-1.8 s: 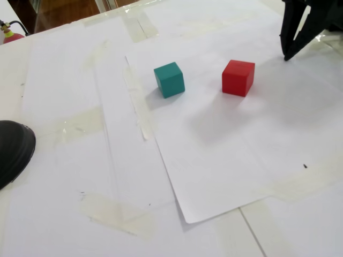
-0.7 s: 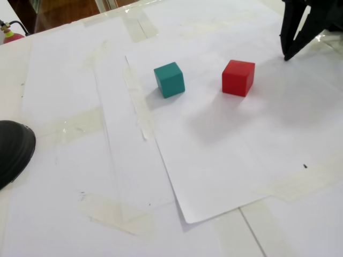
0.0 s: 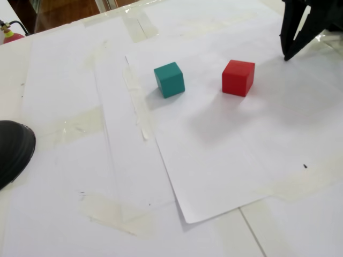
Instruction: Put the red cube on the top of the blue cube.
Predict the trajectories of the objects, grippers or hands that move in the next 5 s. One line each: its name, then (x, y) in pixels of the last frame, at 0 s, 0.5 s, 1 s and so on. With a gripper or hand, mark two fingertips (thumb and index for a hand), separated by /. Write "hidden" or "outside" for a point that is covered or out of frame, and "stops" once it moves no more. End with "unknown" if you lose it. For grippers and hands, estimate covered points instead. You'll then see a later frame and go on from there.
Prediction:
black robot gripper: (286, 60)/(285, 56) (285, 61)/(284, 56) (286, 56)/(284, 51) (290, 31)/(288, 27) (290, 14)/(288, 10) (289, 16)/(287, 12) (272, 42)/(270, 38) (257, 55)/(257, 50) (257, 46)/(257, 41) (242, 48)/(242, 43) (243, 60)/(243, 51)

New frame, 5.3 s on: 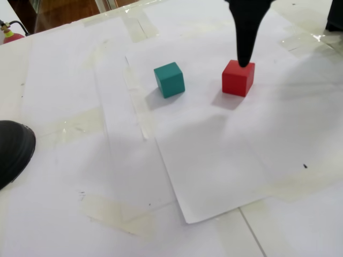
red cube: (238, 78) (238, 78) (238, 78) (238, 78) (238, 78) (238, 78) (238, 77) (240, 75) (246, 72) (229, 64) (205, 44)
black robot gripper: (243, 66)/(244, 56) (242, 64)/(243, 49) (240, 62)/(242, 42) (238, 62)/(242, 40) (235, 71)/(240, 48) (234, 82)/(239, 59) (235, 89)/(239, 66) (239, 89)/(241, 68) (246, 86)/(246, 65) (235, 77)/(225, 57) (211, 58)/(200, 38)

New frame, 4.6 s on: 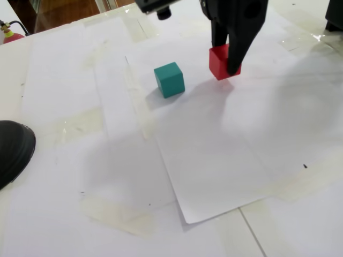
red cube: (225, 62) (200, 40) (174, 19) (167, 31) (169, 47) (168, 56) (166, 59) stops
black robot gripper: (232, 74)/(219, 55) (206, 54)/(195, 34) (181, 34)/(170, 14) (174, 46)/(162, 25) (175, 61)/(163, 41) (174, 70)/(162, 49) (173, 72)/(160, 50) (173, 73)/(159, 46) (176, 72)/(157, 36) (179, 71)/(155, 27) outside

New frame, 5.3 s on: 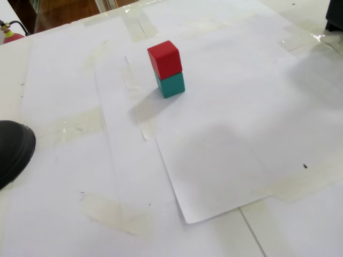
red cube: (165, 60) (165, 60) (168, 60) (179, 64) (172, 75) (173, 86) stops
teal cube: (169, 80) (169, 80) (172, 81) (186, 86) (206, 88) (242, 88) (255, 88) stops
black robot gripper: outside (305, 5)/(303, 2) (303, 11)/(302, 6) outside outside outside (311, 13)/(309, 9) (310, 17)/(309, 13) (278, 15)/(277, 11) (238, 10)/(237, 7) (198, 6)/(197, 2)
human hand: outside outside outside (171, 92)/(161, 83) (176, 95)/(154, 85) (252, 89)/(221, 78) outside outside outside outside outside

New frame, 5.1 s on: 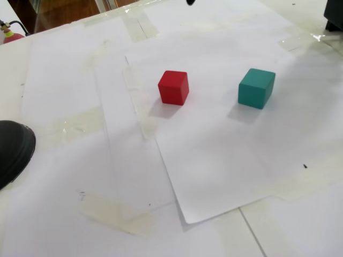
red cube: (174, 88) (174, 88) (174, 88) (174, 88) (174, 88) (174, 88) (174, 88) (174, 88) (175, 88) (181, 87) (187, 78)
black robot gripper: (190, 5)/(189, 2) (181, 43)/(179, 40) (177, 51)/(174, 47) (179, 59)/(159, 55) (180, 67)/(144, 62) (192, 79)/(146, 71) (196, 94)/(149, 85) (196, 101)/(151, 92) (194, 101)/(159, 95) (194, 100)/(168, 96) (201, 90)/(175, 87)

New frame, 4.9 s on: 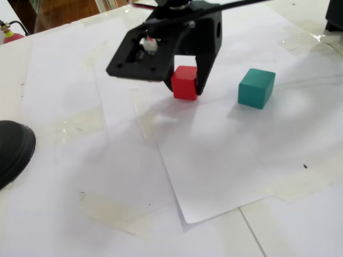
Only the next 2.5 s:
red cube: (185, 82) (195, 58) (205, 33) (234, 12) (265, 28) (267, 37)
black robot gripper: (199, 95)/(173, 92) (210, 71)/(181, 68) (221, 48)/(190, 45) (252, 27)/(218, 24) (280, 44)/(245, 41) (282, 53)/(245, 49)

